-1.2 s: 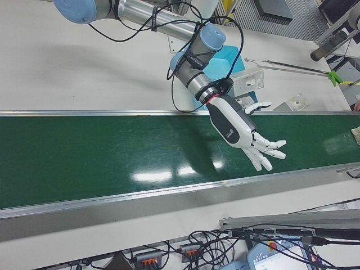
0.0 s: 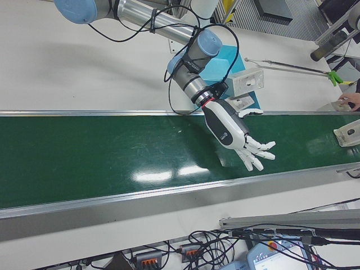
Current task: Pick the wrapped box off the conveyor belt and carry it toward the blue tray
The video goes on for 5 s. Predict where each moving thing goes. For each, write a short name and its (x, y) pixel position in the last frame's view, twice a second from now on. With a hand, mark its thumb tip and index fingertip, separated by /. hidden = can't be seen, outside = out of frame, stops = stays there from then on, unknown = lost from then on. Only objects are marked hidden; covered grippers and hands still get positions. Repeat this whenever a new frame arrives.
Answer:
white wrapped box: (356, 132) (349, 132) (342, 132) (335, 132) (326, 132) (316, 133) (305, 133) (295, 134) (284, 134) (273, 133) (268, 131)
white five-fingered robot hand: (263, 111)/(275, 143) (258, 106)/(268, 142) (253, 101)/(261, 141) (257, 107)/(265, 147) (261, 112)/(271, 152) (263, 113)/(273, 153) (262, 113)/(273, 152) (262, 113)/(272, 151) (261, 114)/(272, 152) (261, 114)/(272, 154) (256, 116)/(268, 148)
human hand: (341, 103)/(338, 100) (346, 103)/(344, 99) (351, 103)/(350, 99) outside outside (350, 106)/(347, 101) outside outside outside outside outside

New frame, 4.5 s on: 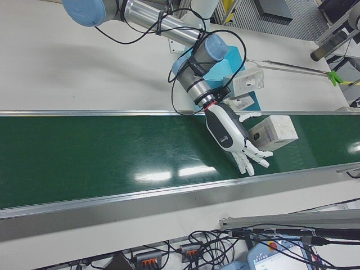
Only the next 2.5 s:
white wrapped box: (273, 133) (268, 131) (263, 128) (266, 108) (269, 88) (271, 72)
white five-fingered robot hand: (261, 114)/(272, 154) (256, 116)/(268, 148) (251, 117)/(264, 142) (254, 100)/(268, 122) (256, 82)/(272, 101) (258, 69)/(274, 85)
human hand: outside outside (353, 109)/(348, 106) (350, 108)/(345, 106) (348, 107)/(342, 106) (346, 106)/(339, 105)

